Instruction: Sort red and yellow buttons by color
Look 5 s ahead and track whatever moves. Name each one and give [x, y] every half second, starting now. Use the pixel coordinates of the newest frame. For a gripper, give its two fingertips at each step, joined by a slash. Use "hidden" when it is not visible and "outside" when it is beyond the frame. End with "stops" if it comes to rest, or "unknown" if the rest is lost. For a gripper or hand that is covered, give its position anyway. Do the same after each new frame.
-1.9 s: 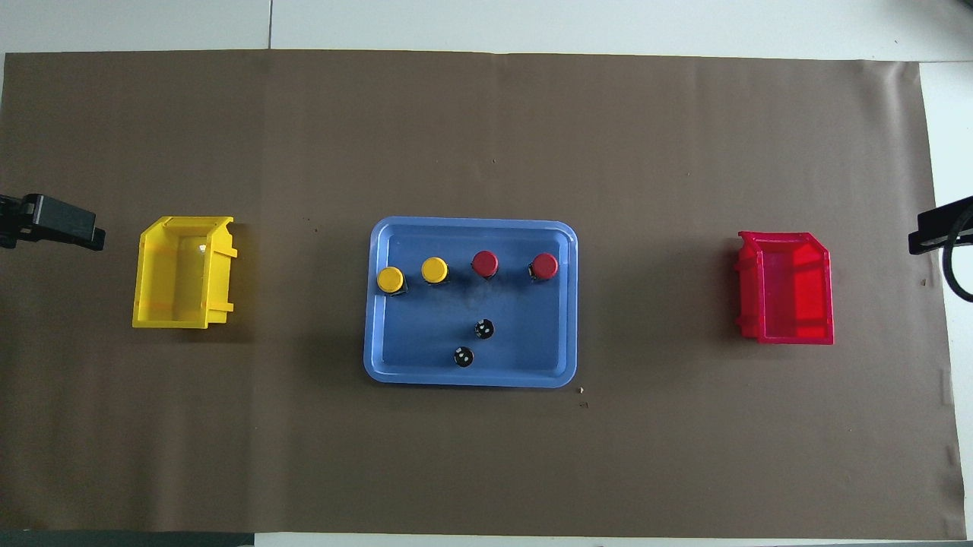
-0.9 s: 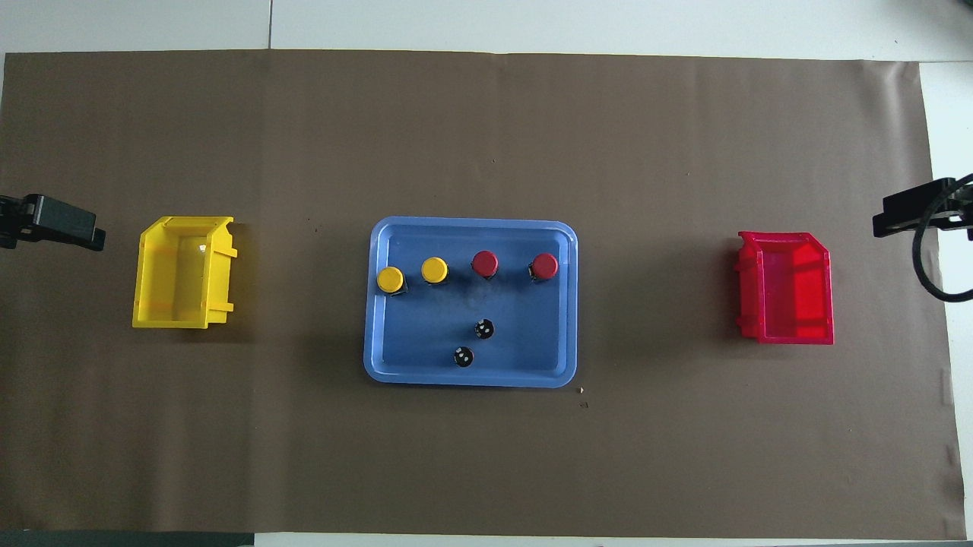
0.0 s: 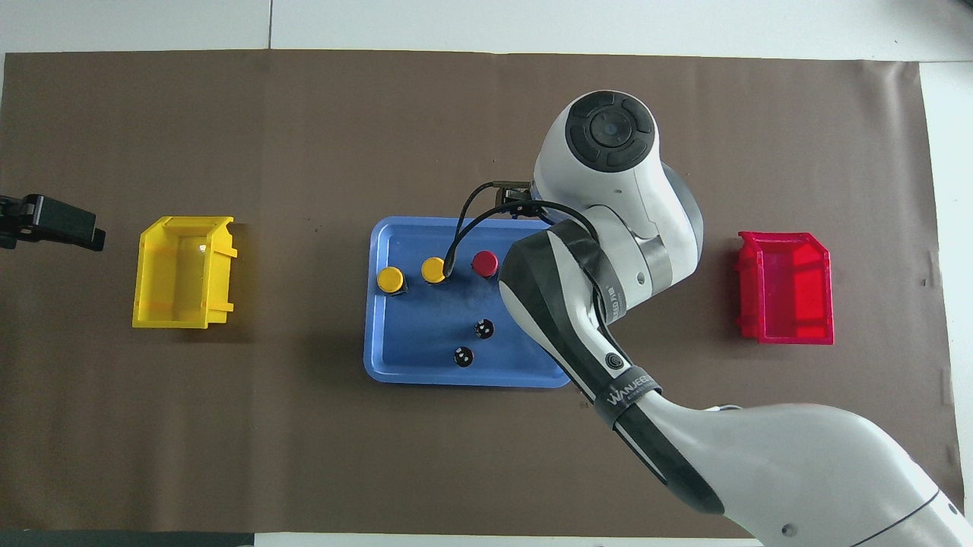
red button: hidden hidden [543, 267] hidden hidden hidden [801, 293] [794, 304] [788, 313] stops
yellow button: [391, 280] [391, 280] [391, 280] [391, 280] [391, 280] [391, 280] [391, 280] [391, 280] [391, 280] [383, 281] [304, 271]
robot's left gripper: [94, 239]/[11, 238] [93, 239]/[11, 238] [93, 239]/[10, 238] [93, 240]/[11, 239] [94, 240]/[11, 239] [135, 227]/[56, 232] [344, 258]/[291, 264] [396, 262]/[356, 269] [405, 275]/[370, 280] [400, 276]/[375, 281] [332, 265]/[303, 269]
robot's right gripper: [577, 216]/[518, 211] [579, 246]/[524, 242] [571, 256]/[526, 254] [560, 262]/[521, 261] [556, 261]/[532, 260] [702, 217]/[672, 218] [837, 275]/[811, 279] [816, 301]/[792, 305] [809, 308]/[785, 312] [826, 302]/[782, 309] [826, 241]/[766, 251]

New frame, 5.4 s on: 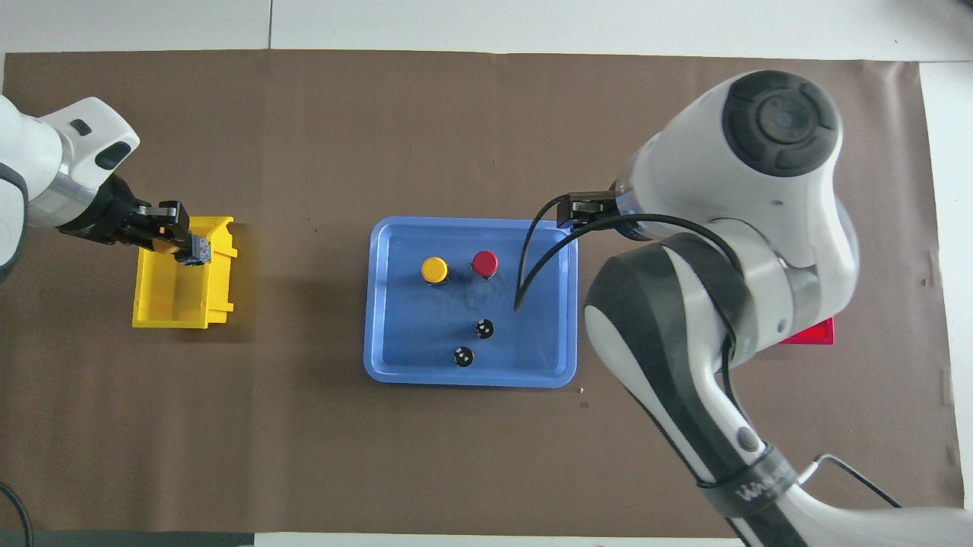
red button: [485, 264] hidden hidden hidden hidden hidden [822, 246] [811, 255] [798, 264] [788, 273] [788, 273]
yellow button: [179, 246] [171, 273] [178, 292] [181, 295] [181, 295] [181, 295] hidden hidden hidden [181, 295] [181, 295]
robot's left gripper: [179, 240]/[150, 242] [159, 271]/[132, 271] [184, 291]/[159, 291] [183, 285]/[146, 286] [120, 241]/[47, 238] [104, 228]/[24, 223] [374, 246]/[313, 255] [456, 270]/[405, 278] [457, 267]/[410, 276] [445, 267]/[421, 271] [359, 229]/[331, 235]
robot's right gripper: [631, 225]/[567, 223] [516, 241]/[464, 239] [511, 258]/[465, 257] [504, 258]/[470, 257] [503, 258]/[471, 257] [543, 228]/[517, 227] [833, 223]/[803, 228] [824, 250]/[797, 254] [817, 258]/[792, 262] [808, 259]/[783, 263] [855, 252]/[794, 261]

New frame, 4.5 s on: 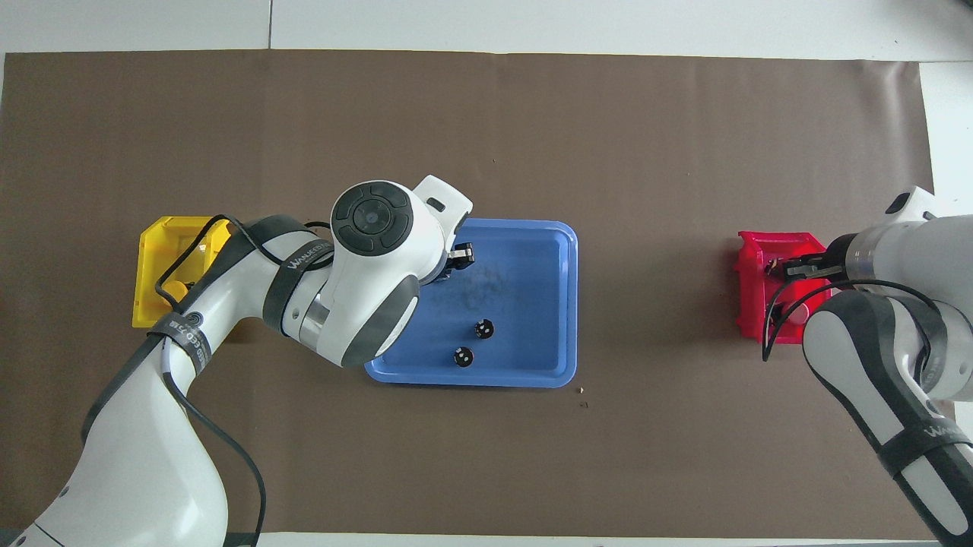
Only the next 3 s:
yellow button: hidden hidden [180, 219] [178, 239] [180, 249] stops
robot's left gripper: [444, 265]/[420, 270] [337, 225]/[308, 229] [164, 212]/[137, 214] [174, 234]/[148, 235] [178, 247]/[153, 248] [189, 249]/[156, 250] [155, 220]/[96, 221]
robot's right gripper: [808, 259]/[783, 264] [864, 249]/[801, 257] outside/[911, 264] outside/[939, 267] outside/[947, 264] outside/[938, 264] outside/[924, 266]

